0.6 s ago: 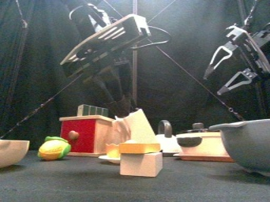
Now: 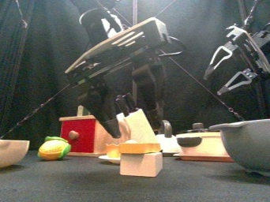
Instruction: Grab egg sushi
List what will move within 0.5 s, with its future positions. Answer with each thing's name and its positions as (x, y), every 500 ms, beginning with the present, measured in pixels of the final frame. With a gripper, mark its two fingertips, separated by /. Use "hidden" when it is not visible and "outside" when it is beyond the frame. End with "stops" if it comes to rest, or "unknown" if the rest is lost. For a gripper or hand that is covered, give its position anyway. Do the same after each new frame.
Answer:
left gripper: (118, 137)/(158, 129) (122, 160)/(167, 155)

